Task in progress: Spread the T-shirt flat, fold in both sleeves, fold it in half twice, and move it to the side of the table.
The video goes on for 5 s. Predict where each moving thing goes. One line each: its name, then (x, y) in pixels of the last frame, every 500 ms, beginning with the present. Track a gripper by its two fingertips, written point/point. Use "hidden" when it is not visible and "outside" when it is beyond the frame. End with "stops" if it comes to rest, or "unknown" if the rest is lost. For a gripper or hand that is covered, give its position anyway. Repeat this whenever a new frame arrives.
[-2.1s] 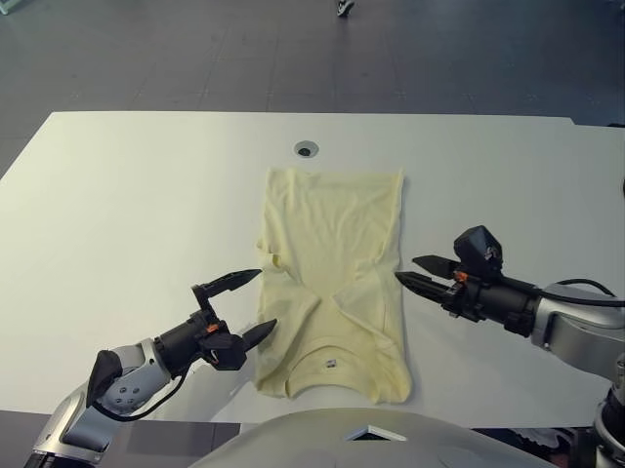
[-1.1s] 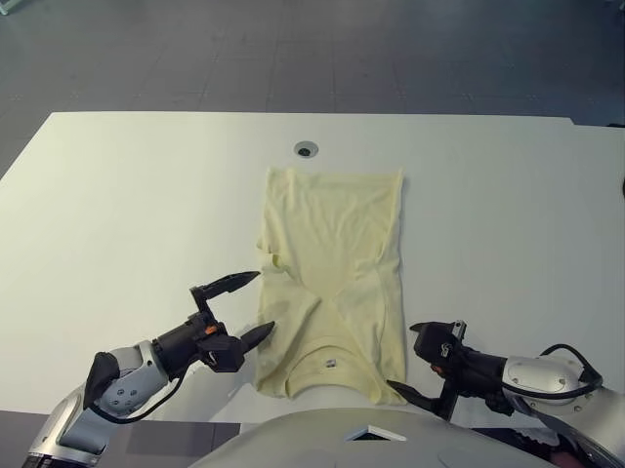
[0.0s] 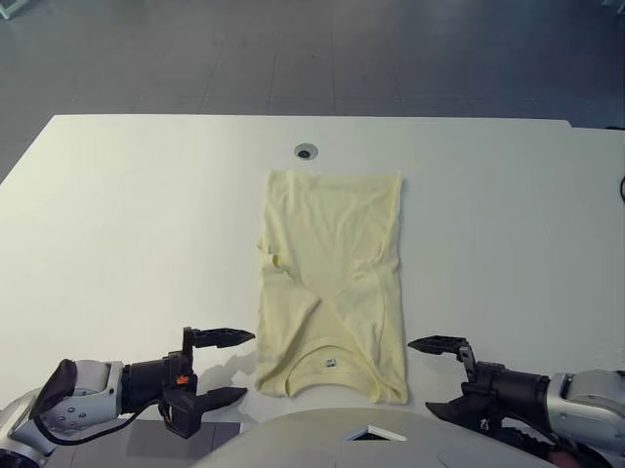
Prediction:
pale yellow T-shirt: (332, 283) (332, 283) (332, 283) (332, 283) (330, 284) (329, 291) (333, 303) (335, 313) (341, 331) (344, 318) (340, 310)
left gripper: (256, 336)/(248, 390) (268, 334)/(260, 388) (274, 347)/(267, 383) (274, 363)/(271, 371) (270, 364)/(269, 369) (269, 370)/(267, 375) (270, 370)/(268, 377) (271, 367)/(270, 373) (280, 383)/(276, 393) (269, 338)/(271, 352) (270, 297)/(271, 309)
right gripper: (407, 344)/(425, 404) (392, 346)/(404, 402) (391, 360)/(399, 395) (393, 376)/(395, 384) (386, 369)/(389, 375) (398, 371)/(401, 378) (417, 368)/(421, 379) (436, 355)/(439, 368) (461, 366)/(468, 381) (458, 317)/(462, 334) (424, 290)/(427, 307)

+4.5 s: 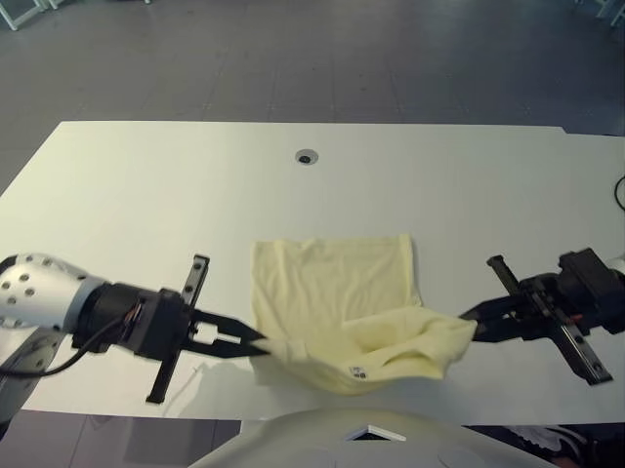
pale yellow T-shirt: (344, 318) (340, 310) (336, 303) (334, 297) (334, 294) stops
left gripper: (269, 338)/(271, 352) (270, 297)/(271, 309) (271, 255)/(271, 266) (273, 228)/(273, 238) (276, 223)/(281, 232) (277, 229)/(282, 237) (283, 246)/(286, 263) (291, 266)/(292, 295) (298, 286)/(297, 327) (296, 292)/(293, 340) (291, 291)/(287, 344)
right gripper: (458, 317)/(462, 334) (424, 290)/(427, 307) (390, 263)/(392, 280) (377, 242)/(376, 258) (396, 230)/(390, 241) (400, 228)/(391, 237) (392, 234)/(384, 242) (383, 241)/(377, 248) (374, 248)/(369, 254) (375, 229)/(373, 237) (379, 211)/(379, 221)

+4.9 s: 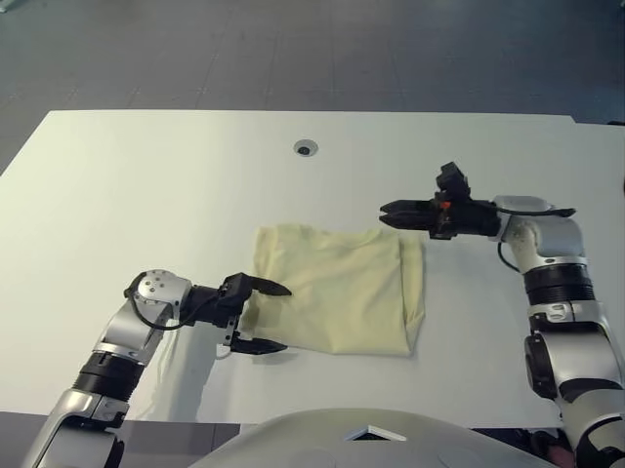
left gripper: (292, 294)/(288, 347) (285, 278)/(283, 332) (277, 262)/(278, 317) (282, 247)/(285, 304) (277, 272)/(275, 315) (271, 276)/(266, 316) (271, 237)/(262, 283) (277, 209)/(256, 246) (302, 212)/(276, 231) (312, 188)/(285, 201) (311, 176)/(286, 192)
right gripper: (379, 209)/(379, 218) (382, 218)/(380, 234) (385, 228)/(382, 249) (390, 200)/(382, 237) (384, 216)/(379, 248) (379, 234)/(382, 259) (390, 232)/(396, 271) (383, 262)/(399, 311) (380, 259)/(383, 317) (378, 242)/(376, 299) (377, 239)/(377, 294)

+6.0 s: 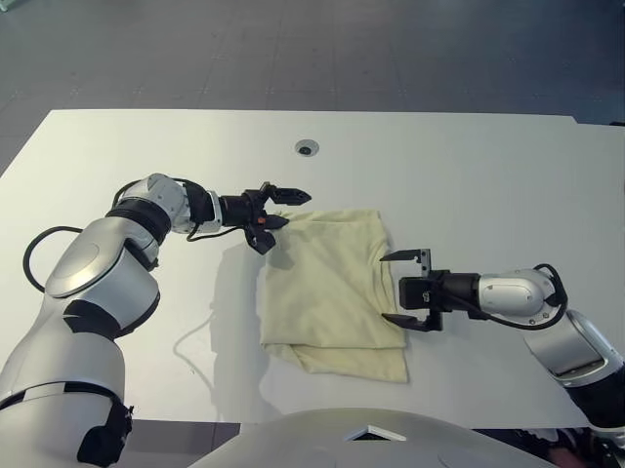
left gripper: (311, 198)/(290, 220) (289, 167)/(280, 204) (286, 283)/(283, 324) (271, 295)/(263, 345) (271, 303)/(261, 352) (275, 307)/(264, 355) (282, 300)/(268, 345) (294, 295)/(278, 339) (292, 317)/(282, 340) (291, 324)/(284, 340) (290, 331)/(285, 339)
right gripper: (379, 259)/(381, 314) (409, 235)/(396, 298) (398, 305)/(399, 371) (389, 327)/(399, 390) (385, 314)/(394, 374) (383, 309)/(390, 367) (380, 304)/(387, 362) (380, 304)/(386, 357) (379, 327)/(384, 354) (386, 339)/(390, 357) (394, 351)/(396, 360)

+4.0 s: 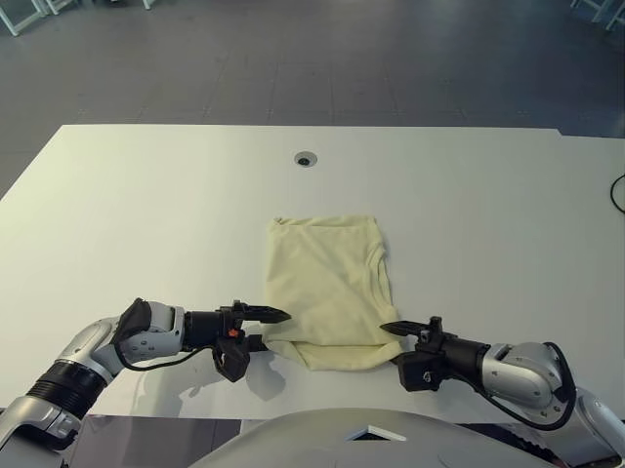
pale yellow T-shirt: (331, 293) (333, 296) (335, 298) (331, 312) (334, 330) (334, 310) (332, 292) (329, 283) stops
left gripper: (292, 317)/(282, 340) (291, 324)/(284, 340) (290, 331)/(285, 339) (286, 354)/(280, 364) (280, 356)/(274, 367) (269, 334)/(266, 348) (269, 273)/(276, 288) (272, 242)/(280, 255) (284, 227)/(287, 240) (266, 170)/(283, 199) (278, 142)/(296, 176)
right gripper: (379, 327)/(384, 354) (386, 339)/(390, 357) (394, 351)/(396, 360) (398, 359)/(402, 368) (409, 371)/(415, 381) (411, 316)/(415, 328) (400, 254)/(398, 267) (391, 233)/(385, 247) (382, 229)/(378, 244) (399, 176)/(388, 202) (353, 215)/(351, 232)

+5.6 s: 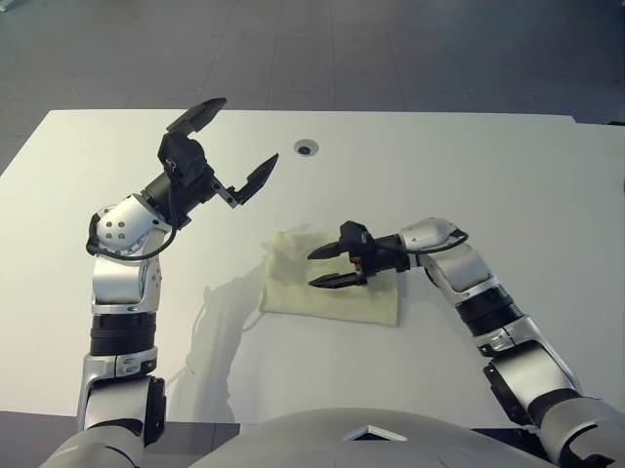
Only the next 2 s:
pale yellow T-shirt: (330, 279) (342, 263) (378, 246) (429, 230) (481, 213)
left gripper: (227, 98)/(279, 153) (229, 107)/(279, 159) (222, 110)/(276, 160) (211, 110)/(269, 157) (199, 110)/(263, 154)
right gripper: (307, 257)/(308, 283) (320, 241)/(315, 258) (370, 216)/(349, 228) (444, 184)/(401, 196) (517, 153)/(453, 163)

